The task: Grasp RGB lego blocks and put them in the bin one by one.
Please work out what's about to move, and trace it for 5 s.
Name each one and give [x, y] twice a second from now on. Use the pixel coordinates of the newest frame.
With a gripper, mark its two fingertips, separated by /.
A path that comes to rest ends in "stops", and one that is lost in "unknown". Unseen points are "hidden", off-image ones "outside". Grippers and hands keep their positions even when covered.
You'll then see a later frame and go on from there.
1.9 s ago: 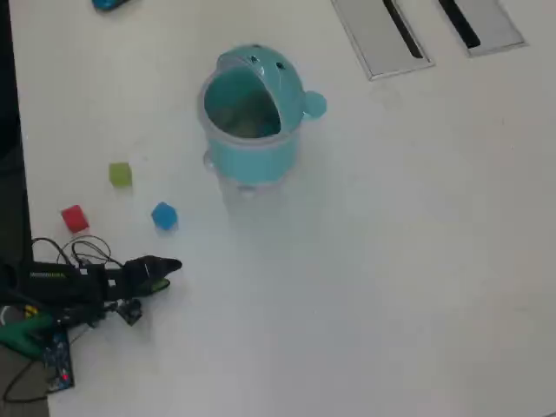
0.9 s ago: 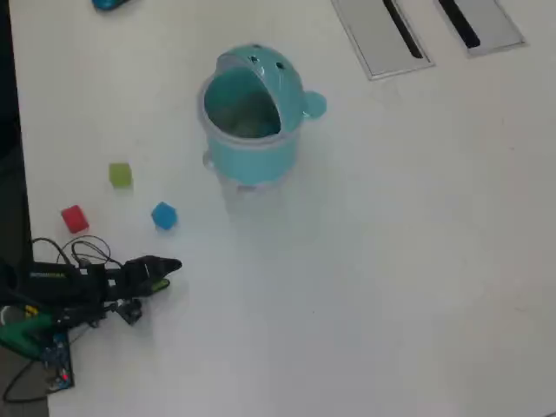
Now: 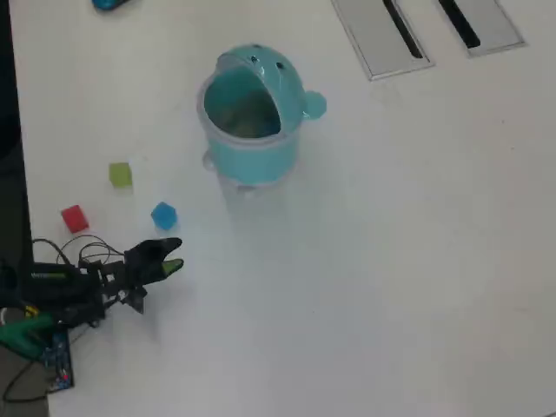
red block: [75, 219] [75, 219] [75, 219] [75, 219] [75, 219] [75, 219] hidden [75, 219] [76, 221] [77, 222] [77, 205]
gripper: [183, 242]/[182, 256] [176, 229]/[181, 245] [159, 208]/[171, 225] [119, 183]/[139, 196] [96, 175]/[120, 184] [62, 145]/[87, 151] [60, 165]/[84, 169] [53, 208]/[75, 201] [57, 221]/[77, 212] [61, 226]/[80, 216] [72, 221]/[84, 215]

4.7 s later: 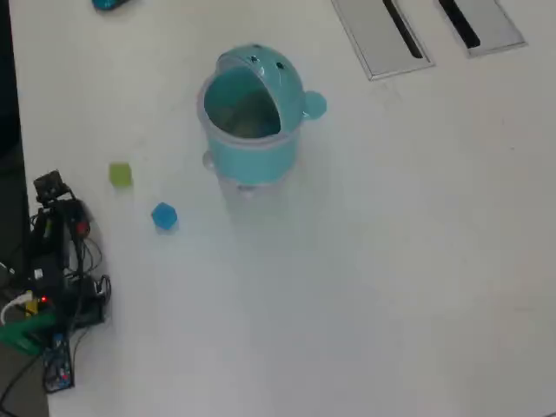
red block: [77, 222] [77, 193] [76, 163] [104, 113] [142, 78] [184, 79] [212, 100] [240, 121] [251, 129] stops
gripper: [64, 225]/[81, 216] [68, 207]/[80, 201] [69, 165]/[83, 164] [84, 103]/[100, 109] [130, 61]/[145, 68] [194, 66]/[207, 73] [224, 82]/[235, 90] [217, 91]/[234, 101] [176, 77]/[195, 86] [154, 111]/[173, 120] [130, 144]/[151, 152]

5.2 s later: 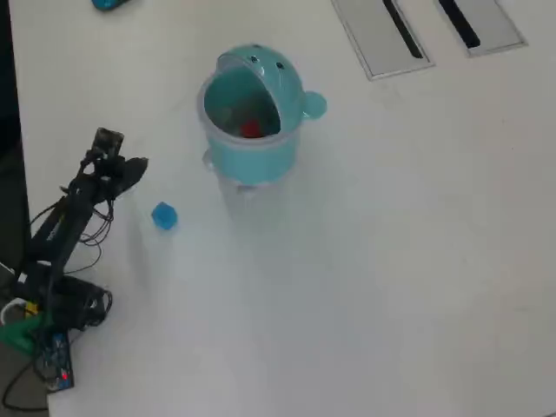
green block: hidden [121, 175] [121, 175] [121, 175] hidden [121, 175] [126, 153] [154, 112] [187, 67] hidden hidden
gripper: [118, 153]/[139, 158] [107, 165]/[128, 167] [99, 177]/[120, 176] [103, 174]/[123, 172] [106, 175]/[126, 173] [112, 175]/[128, 173] [116, 156]/[129, 155] [145, 94]/[159, 98] [179, 60]/[193, 66] [208, 63]/[220, 70] [217, 69]/[231, 78]

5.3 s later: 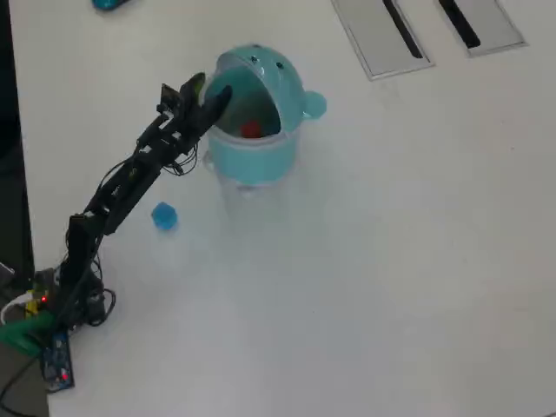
blue block: [164, 215] [164, 215] [164, 215] [164, 215] [164, 215] [164, 215] [164, 215] [165, 212] [167, 195] [175, 171] [193, 135]
gripper: [207, 70]/[223, 79] [165, 93]/[185, 102] [147, 140]/[167, 149] [141, 178]/[159, 187] [144, 194]/[162, 203] [152, 205]/[168, 215] [153, 203]/[169, 213] [156, 201]/[171, 211] [164, 197]/[173, 205] [163, 140]/[175, 149] [160, 99]/[173, 108]

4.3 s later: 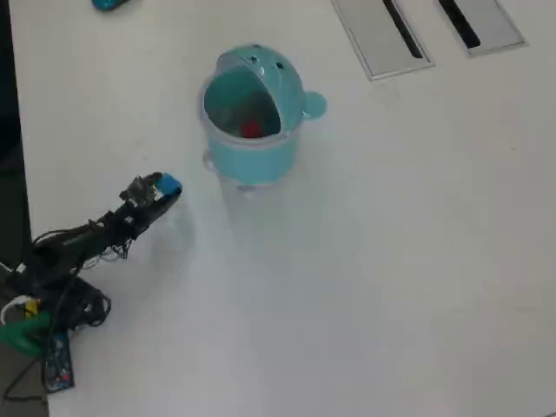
blue block: [168, 185] [186, 150] [204, 114] [233, 106] [269, 131] stops
gripper: [165, 170]/[175, 179] [157, 113]/[170, 122] [178, 76]/[192, 85] [221, 81]/[233, 90] [228, 86]/[243, 98] [212, 88]/[229, 103] [171, 101]/[190, 117] [143, 128]/[164, 145] [153, 157]/[171, 174] [161, 187]/[176, 204] [153, 201]/[166, 216]

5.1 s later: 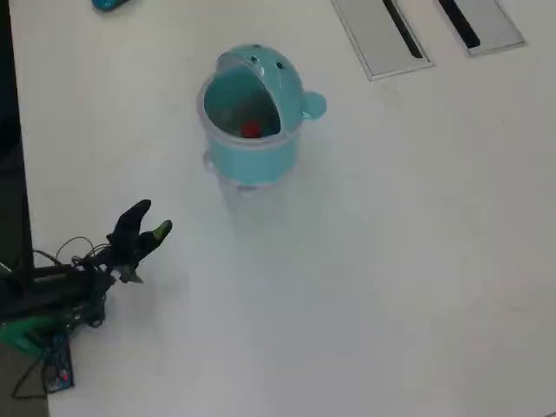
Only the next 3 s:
gripper: [153, 202]/[166, 217] [163, 212]/[170, 227] [175, 237]/[169, 251] [181, 257]/[172, 269] [182, 270]/[170, 281] [183, 275]/[170, 284] [183, 275]/[170, 284]

